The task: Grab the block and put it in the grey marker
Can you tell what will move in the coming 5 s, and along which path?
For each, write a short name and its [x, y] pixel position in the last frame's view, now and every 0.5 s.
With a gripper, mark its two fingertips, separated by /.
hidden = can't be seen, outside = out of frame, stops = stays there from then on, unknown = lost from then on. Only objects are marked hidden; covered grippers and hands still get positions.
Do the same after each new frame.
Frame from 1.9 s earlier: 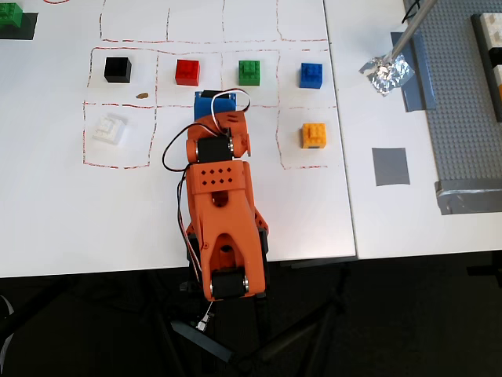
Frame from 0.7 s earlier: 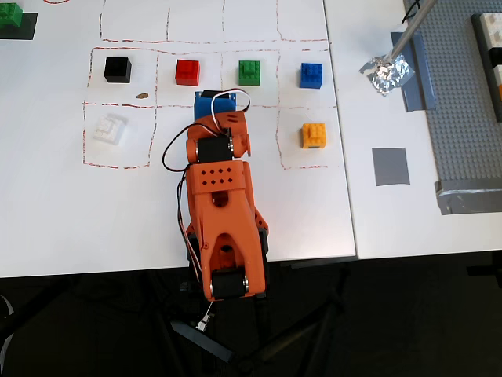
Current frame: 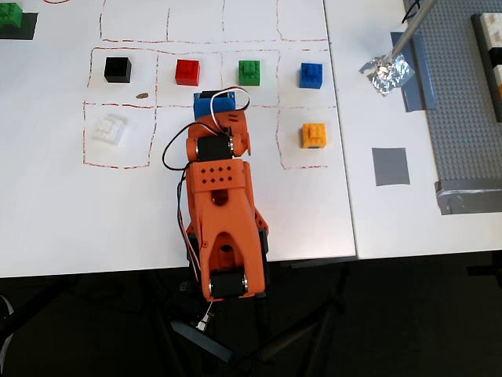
gripper: [211, 103]/[211, 103] [178, 83]/[178, 83] [117, 113]/[117, 113] [103, 141]/[114, 106] [107, 145]/[119, 106] [126, 147]/[137, 111] [131, 146]/[141, 119] [126, 141]/[134, 122] [135, 128]/[147, 107] [225, 118]/[244, 104] [312, 133]/[335, 127]

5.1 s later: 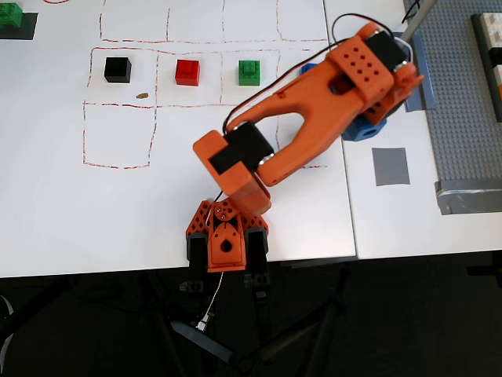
gripper: [329, 135]/[352, 131] [381, 156]/[402, 156] [386, 164]/[406, 165] [392, 177]/[413, 178] [392, 176]/[427, 177] [393, 164]/[414, 162] [311, 133]/[311, 133] [236, 100]/[236, 100] [217, 106]/[217, 106] stops

